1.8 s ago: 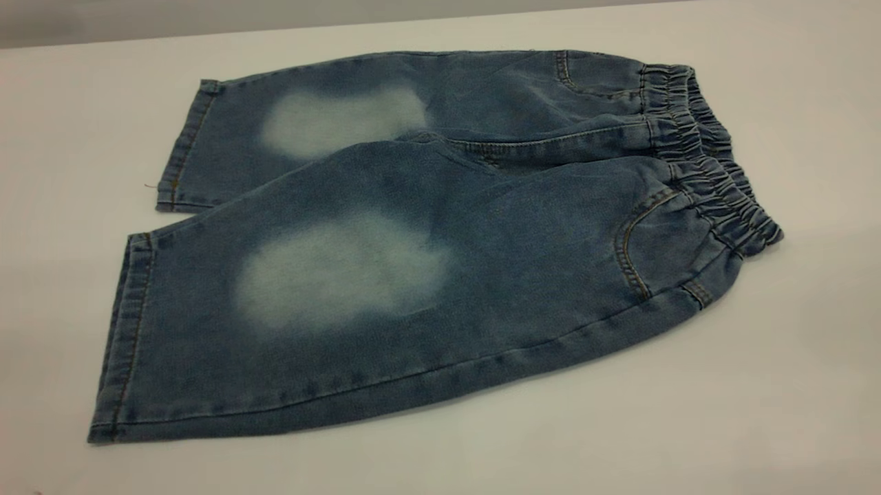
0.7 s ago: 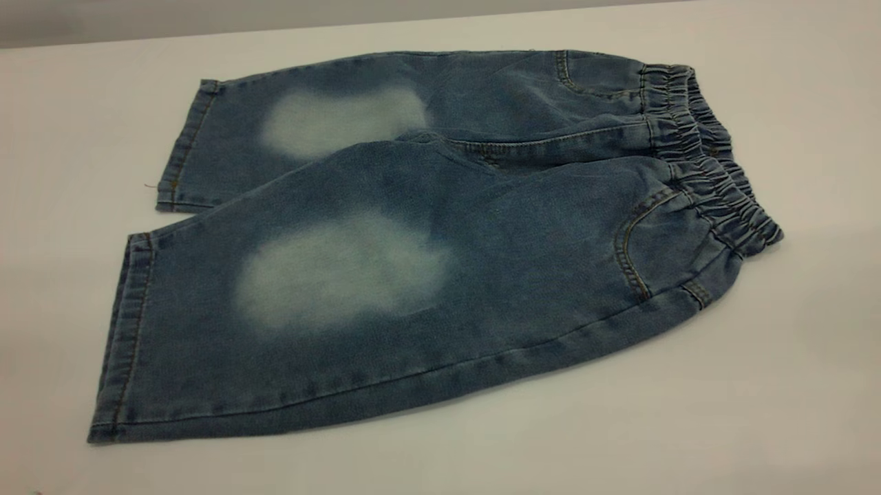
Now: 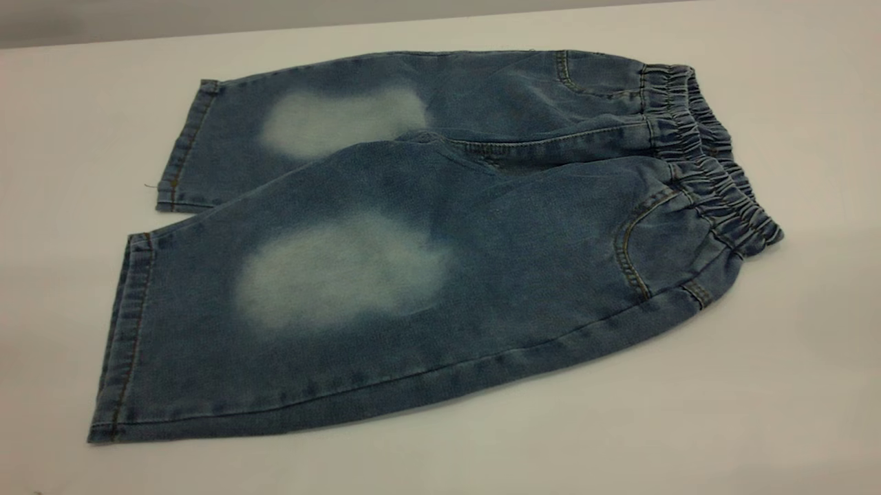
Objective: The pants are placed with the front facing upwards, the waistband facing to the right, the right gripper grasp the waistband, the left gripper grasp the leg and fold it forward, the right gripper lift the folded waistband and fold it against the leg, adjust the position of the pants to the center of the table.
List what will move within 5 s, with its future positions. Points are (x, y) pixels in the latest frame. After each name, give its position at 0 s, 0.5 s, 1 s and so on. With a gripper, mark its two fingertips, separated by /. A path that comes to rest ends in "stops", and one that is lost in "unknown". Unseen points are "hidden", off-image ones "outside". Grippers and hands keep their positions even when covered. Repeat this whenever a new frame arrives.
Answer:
robot's right gripper: outside outside outside outside outside (823, 12)/(880, 34) outside (792, 104)/(830, 136) (775, 173)/(813, 202) (755, 198)/(789, 228) (741, 210)/(773, 240)

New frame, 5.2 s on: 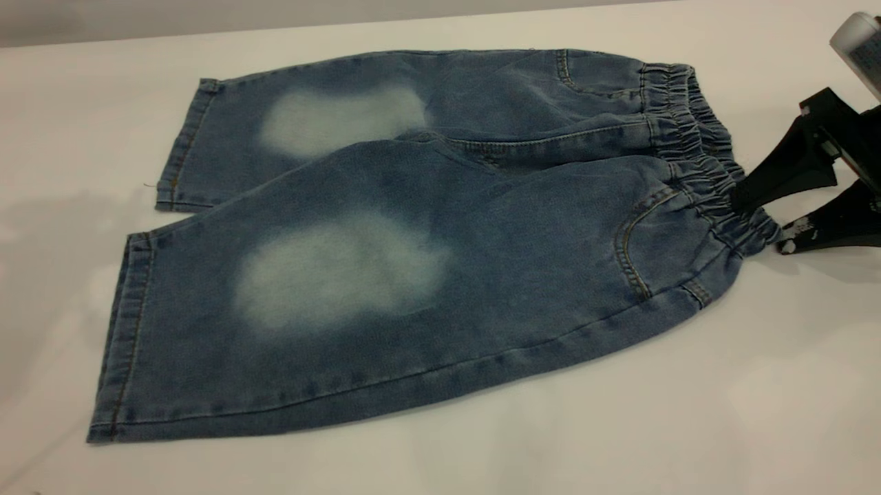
robot's left gripper: outside outside outside outside outside (7, 151)/(59, 151) (34, 268)/(80, 282) (57, 277)/(98, 297) (74, 275)/(116, 293) (66, 289)/(118, 314) (65, 352)/(115, 379)
robot's right gripper: (737, 211)/(769, 241) (711, 196)/(736, 230) (709, 192)/(732, 226) (720, 212)/(726, 221) (722, 215)/(724, 218) (722, 217)/(724, 220) (724, 218)/(726, 221) (722, 210)/(723, 212) stops

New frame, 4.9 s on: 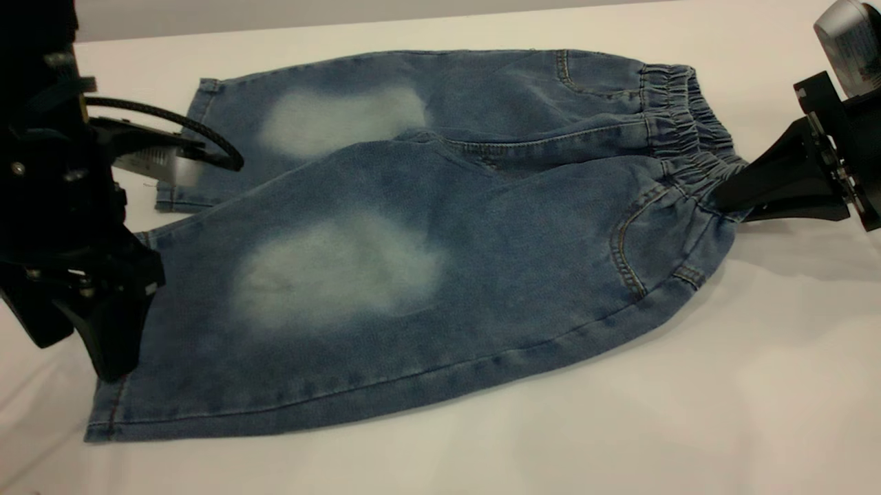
robot's left gripper: (59, 342)/(110, 368) (95, 378)/(140, 413) (87, 397)/(129, 435) (95, 398)/(136, 436) (96, 409)/(120, 432) (88, 406)/(112, 430) (94, 389)/(133, 428) (98, 387)/(135, 424) (97, 403)/(114, 420) (101, 411)/(105, 414) (99, 403)/(101, 405)

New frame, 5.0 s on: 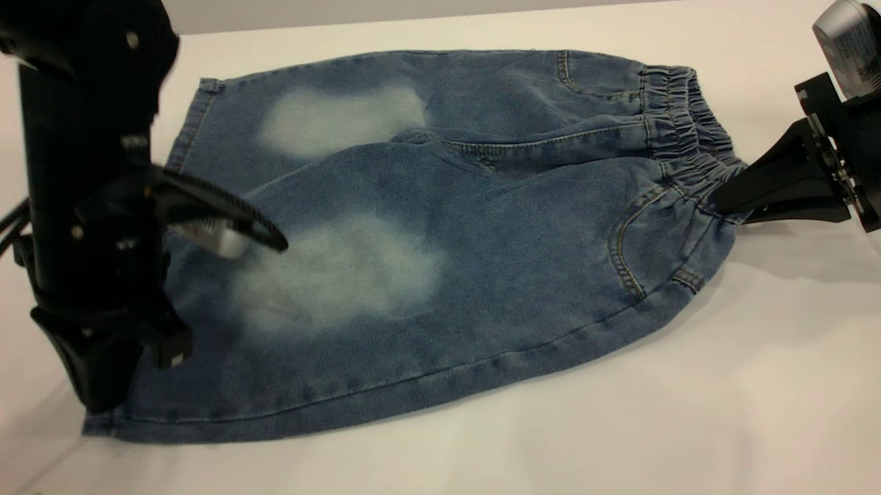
blue denim pants: (417, 235) (420, 229) (419, 208) (407, 168) (406, 144) (406, 121) (406, 98) (406, 87) stops
robot's left gripper: (101, 399)/(104, 401) (106, 325)/(108, 327) (111, 262)/(114, 264) (155, 150)/(158, 151) (187, 92)/(189, 94) (211, 46)/(214, 48) (185, 7)/(188, 8) outside outside (144, 29)/(147, 30) outside
robot's right gripper: (720, 210)/(722, 212) (719, 205)/(721, 207) (726, 149)/(728, 152) (722, 80)/(723, 83) (722, 22)/(723, 25) outside outside/(726, 1) outside (689, 10)/(691, 13) (664, 16)/(665, 18) (667, 13)/(669, 15)

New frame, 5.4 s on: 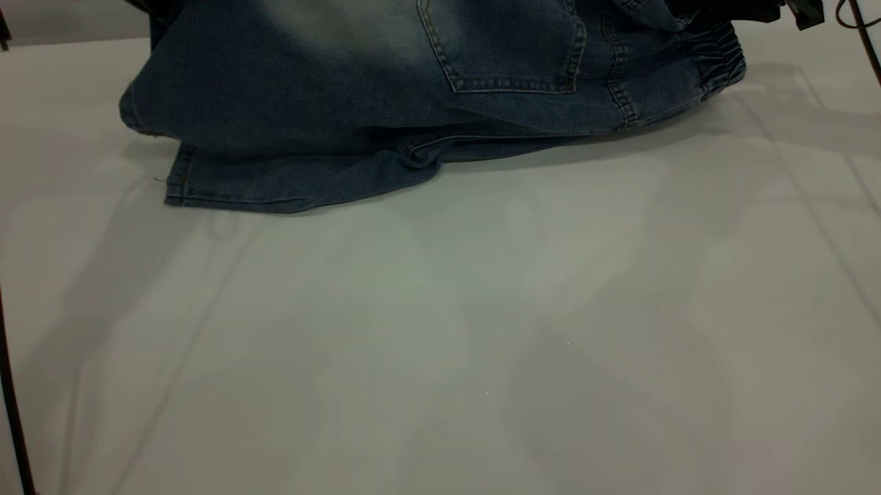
blue denim pants: (406, 84) (405, 85) (400, 88) (394, 91) (410, 104) stops
robot's left gripper: (153, 0)/(156, 1) (154, 5)/(157, 5) (146, 2)/(149, 3) (145, 4)/(148, 5) outside/(167, 14) outside/(179, 2) outside outside stops
robot's right gripper: (671, 12)/(673, 16) (666, 0)/(691, 28) outside/(697, 25) outside/(697, 25) outside/(698, 25) outside (773, 2)/(786, 53) (757, 20)/(765, 74) (718, 37)/(733, 85) (708, 40)/(724, 88) (689, 36)/(701, 84)

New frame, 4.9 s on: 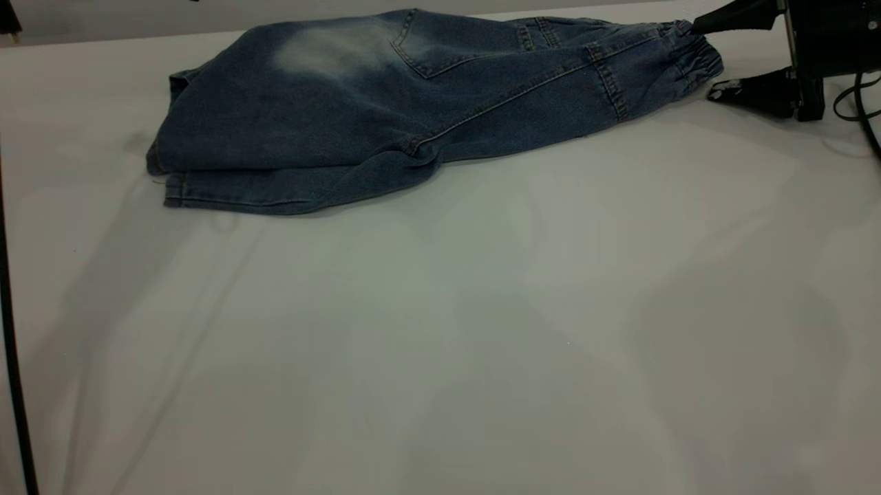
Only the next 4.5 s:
blue denim pants: (410, 104) (409, 104) (402, 104) (406, 102) (404, 100) (398, 100) (387, 100) (371, 100) (358, 100) (355, 100)
robot's left gripper: outside outside outside outside (338, 3)/(386, 13) (383, 74)/(426, 89) (385, 76)/(428, 92) (385, 78)/(427, 93) (381, 80)/(424, 96) outside/(355, 16)
robot's right gripper: (692, 38)/(704, 87) (635, 39)/(649, 85) (639, 61)/(642, 70) (650, 34)/(654, 42) outside/(637, 0) outside outside outside outside outside

